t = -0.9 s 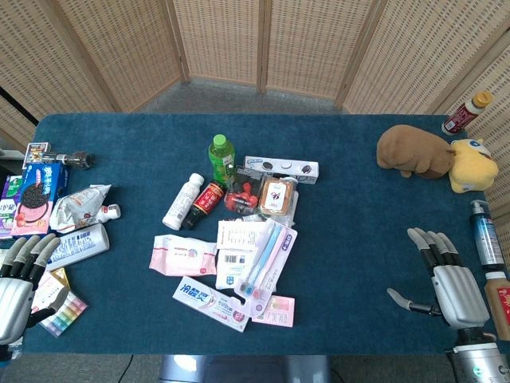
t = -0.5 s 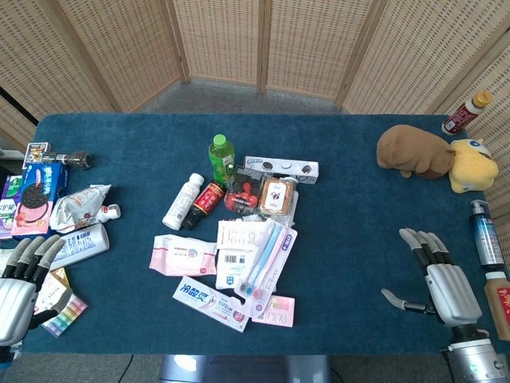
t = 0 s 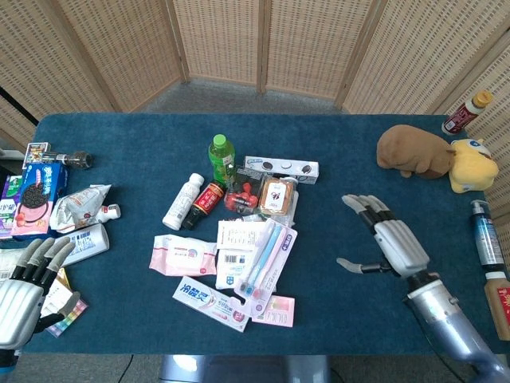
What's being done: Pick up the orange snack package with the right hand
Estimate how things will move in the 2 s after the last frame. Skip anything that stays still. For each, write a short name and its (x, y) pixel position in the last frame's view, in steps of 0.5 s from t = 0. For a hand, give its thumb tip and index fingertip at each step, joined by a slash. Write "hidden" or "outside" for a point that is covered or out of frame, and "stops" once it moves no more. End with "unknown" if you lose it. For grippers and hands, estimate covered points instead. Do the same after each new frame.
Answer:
orange snack package: (276, 197) (276, 197) (276, 197) (287, 192) (321, 167)
left hand: (77, 294)/(73, 243) (76, 301)/(71, 251) (70, 306)/(64, 256) (65, 306)/(58, 257) (73, 310)/(65, 260)
right hand: (338, 260)/(343, 198) (301, 233)/(300, 178) (276, 215)/(273, 169) (287, 207)/(281, 170) (321, 187)/(324, 139)

